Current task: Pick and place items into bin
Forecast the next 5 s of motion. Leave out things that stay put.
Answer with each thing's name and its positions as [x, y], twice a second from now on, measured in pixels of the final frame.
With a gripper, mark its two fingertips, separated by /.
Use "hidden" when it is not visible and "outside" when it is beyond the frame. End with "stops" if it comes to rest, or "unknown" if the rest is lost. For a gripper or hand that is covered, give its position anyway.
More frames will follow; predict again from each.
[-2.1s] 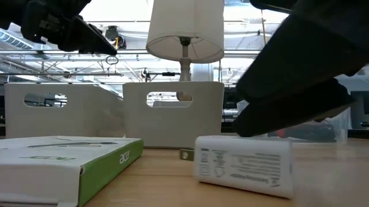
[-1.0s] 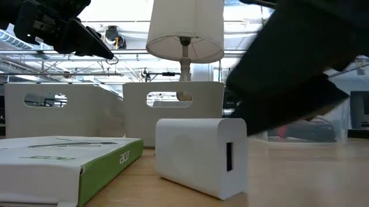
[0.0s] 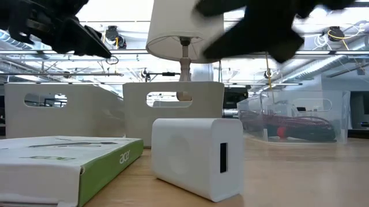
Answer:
white USB charger: [197, 158] [197, 158] [197, 158] [197, 158] [197, 158] [197, 158] [197, 158] [197, 158] [193, 125] [187, 82] [182, 49]
robot's left gripper: [110, 52]/[107, 51] outside outside [105, 1]/[105, 1] [146, 31]/[131, 27] [196, 57]/[122, 52] [214, 92]/[143, 98] [213, 120]/[149, 139] [190, 125]/[162, 131] outside [183, 63]/[178, 64]
robot's right gripper: [198, 21]/[203, 56] outside [290, 16]/[290, 16] [294, 21]/[294, 21] [293, 22]/[293, 22] [293, 22]/[293, 22] [293, 24]/[293, 24] [292, 27]/[292, 27] [292, 28]/[292, 28] [292, 28]/[292, 28] [292, 31]/[292, 31]

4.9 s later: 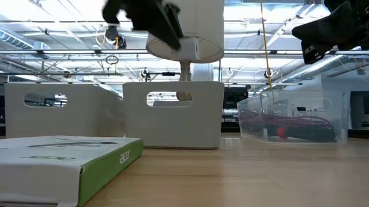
robot's left gripper: [183, 47]/[179, 47] [188, 103]/[185, 106] [188, 120]/[185, 122] [188, 120]/[185, 123] [183, 123]/[180, 125] [182, 124]/[179, 126] [183, 123]/[176, 127] [176, 49]/[167, 46] [128, 75]/[128, 75] [126, 83]/[125, 83] [126, 88]/[126, 87]
robot's right gripper: [292, 30]/[292, 30] [292, 35]/[292, 35] [292, 39]/[292, 39] [292, 40]/[292, 40] [292, 40]/[292, 40] [292, 40]/[292, 40] [292, 41]/[292, 41] stops

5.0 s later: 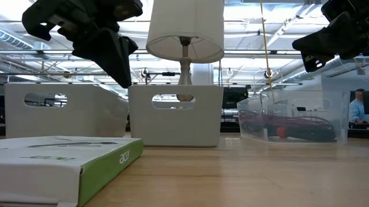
white and green Acer box: [62, 169] [62, 169] [62, 169] [62, 169] [62, 169] [62, 169] [67, 170] [73, 171] stops
white box with cable picture: hidden hidden hidden hidden hidden hidden hidden hidden [17, 6] [58, 59] [73, 96]
robot's left gripper: [126, 88]/[126, 87] [92, 35]/[90, 34] outside outside outside outside outside outside [29, 13]/[27, 13] [98, 53]/[98, 53] [98, 93]/[98, 93]
robot's right gripper: [293, 43]/[293, 43] [292, 43]/[292, 43] [292, 36]/[292, 36] [287, 40]/[287, 40] [282, 30]/[282, 30] stops

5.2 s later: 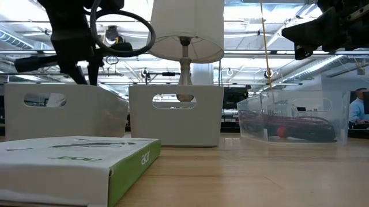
white box with cable picture: [73, 107] [75, 109] [74, 111] [75, 112] [77, 112] [82, 108] [83, 109] [83, 111] [82, 114] hidden hidden
robot's left gripper: [95, 100]/[94, 100] [99, 102]/[98, 102] [94, 104]/[92, 105] [102, 103]/[94, 105] [111, 100]/[96, 105] [115, 94]/[100, 98] [116, 84]/[101, 88] [110, 86]/[99, 88] [113, 89]/[99, 91] [121, 87]/[94, 92] [121, 87]/[100, 91]
robot's right gripper: [282, 31]/[282, 31] [282, 31]/[282, 31] [282, 31]/[282, 31] [282, 31]/[282, 31] [282, 31]/[282, 31] [282, 31]/[282, 31] [282, 31]/[282, 31] [282, 31]/[282, 31] [282, 31]/[282, 31] [282, 30]/[282, 30] [240, 14]/[240, 14]

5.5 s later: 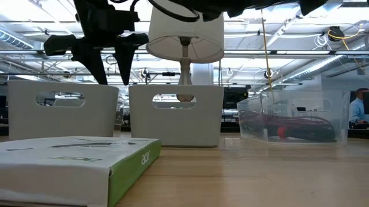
robot's left gripper: [127, 84]/[108, 89] [129, 63]/[111, 65] [115, 51]/[99, 49] [30, 20]/[9, 11] outside outside outside outside outside outside outside
robot's right gripper: [164, 3]/[164, 3] outside outside [252, 23]/[252, 23] [275, 31]/[275, 31] [277, 35]/[277, 35] [277, 36]/[277, 36] [277, 36]/[277, 36] [277, 33]/[277, 33] stops

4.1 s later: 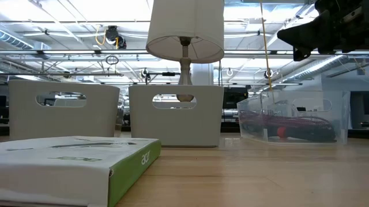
white and green Acer box: [73, 171] [73, 171] [73, 171] [73, 171] [73, 171] [73, 171] [73, 171] [73, 171] [73, 171] [73, 170] [85, 161]
small white box: hidden hidden hidden [9, 22] [80, 60] [70, 95] hidden hidden hidden hidden hidden
robot's left gripper: outside outside outside outside [52, 53]/[52, 53] [56, 93]/[56, 93] [59, 103]/[48, 106] [80, 55]/[61, 64] [94, 24]/[61, 46] [52, 131]/[7, 158] [40, 148]/[35, 151]
robot's right gripper: [277, 33]/[277, 33] [277, 32]/[277, 32] [277, 32]/[277, 32] [277, 30]/[277, 30] [277, 31]/[277, 31] [277, 31]/[277, 31] [277, 31]/[277, 31] [277, 31]/[277, 31] [277, 25]/[277, 25] stops

